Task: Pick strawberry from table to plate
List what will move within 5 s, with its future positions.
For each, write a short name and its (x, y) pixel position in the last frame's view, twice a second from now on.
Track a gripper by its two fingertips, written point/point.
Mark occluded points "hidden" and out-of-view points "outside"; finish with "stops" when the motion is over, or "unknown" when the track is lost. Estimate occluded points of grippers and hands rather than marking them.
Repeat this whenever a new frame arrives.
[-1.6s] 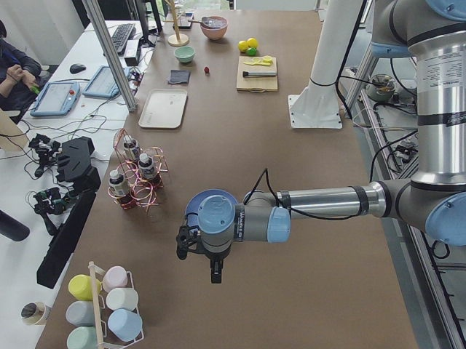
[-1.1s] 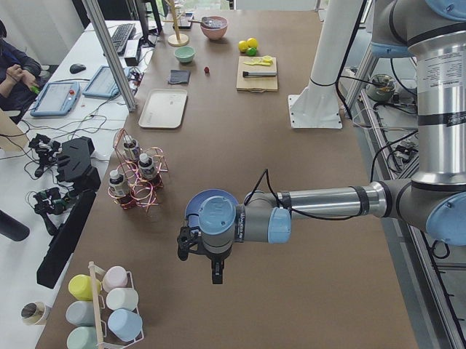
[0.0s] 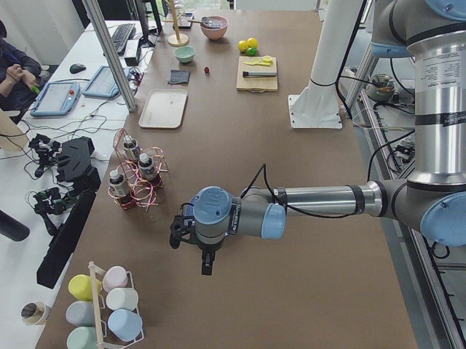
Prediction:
blue plate: (213, 214) (213, 214) (213, 214) (213, 214) (213, 214) (213, 214) (213, 205) (214, 173) (215, 140) (215, 121) (216, 112)
robot's left gripper: (207, 269)/(211, 241) (196, 260)/(202, 233) (181, 246)/(189, 221) (181, 251)/(188, 228) (191, 249)/(197, 227) (199, 246)/(205, 229) (205, 236)/(206, 232) (202, 207)/(202, 206) (208, 166)/(208, 165) (217, 131)/(217, 130) (219, 123)/(219, 122)
robot's right gripper: (232, 10)/(229, 5) (231, 10)/(228, 4) (227, 9)/(224, 4) (224, 17)/(221, 12) (222, 34)/(220, 28) (222, 37)/(221, 31) stops

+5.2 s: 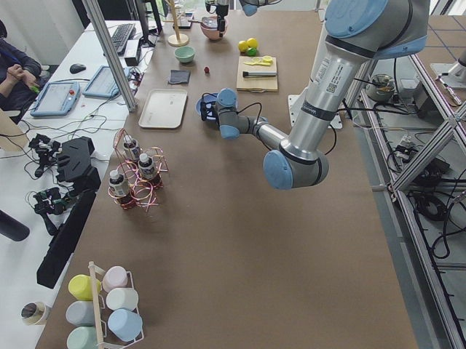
red strawberry: (207, 71) (207, 71) (207, 71) (207, 71) (207, 71) (207, 71) (207, 71) (206, 70) (209, 79) (215, 94) (218, 103)
robot's left gripper: (217, 123)/(217, 122) (215, 129)/(215, 120) (207, 148)/(208, 130) (204, 178)/(208, 158) (204, 183)/(209, 163) (204, 183)/(209, 162) (204, 183)/(208, 163) (204, 183)/(208, 162) (204, 185)/(208, 165) (206, 193)/(210, 172) (209, 199)/(213, 177)
robot's right gripper: (221, 39)/(219, 33) (220, 42)/(218, 36) (217, 51)/(216, 44) (211, 67)/(212, 60) (209, 72)/(210, 65) (207, 75)/(207, 68) (208, 76)/(208, 70) (207, 74)/(207, 72) (206, 78)/(207, 76) (214, 97)/(216, 94) (219, 108)/(220, 105)

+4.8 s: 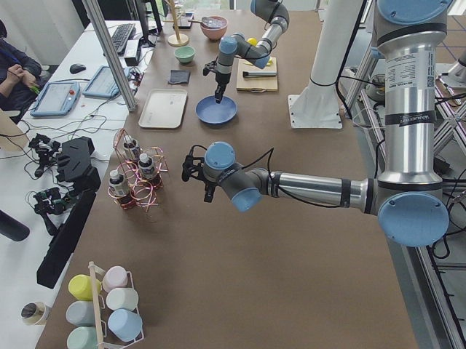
robot's left gripper: (207, 197)/(212, 175) (209, 200)/(213, 178) (209, 199)/(213, 178) (209, 200)/(213, 178) (209, 203)/(213, 181) (203, 226)/(210, 203) (196, 247)/(205, 222) (202, 260)/(210, 233) (207, 265)/(215, 237) (216, 271)/(222, 243) (217, 272)/(223, 244)
robot's right gripper: (218, 104)/(220, 102) (218, 110)/(220, 107) (217, 112)/(219, 109) (217, 114)/(220, 108) (210, 105)/(214, 97) (204, 77)/(207, 69) (208, 45)/(209, 36) (216, 21)/(215, 13) (225, 11)/(226, 3) (229, 10)/(231, 2) (230, 10)/(231, 2)

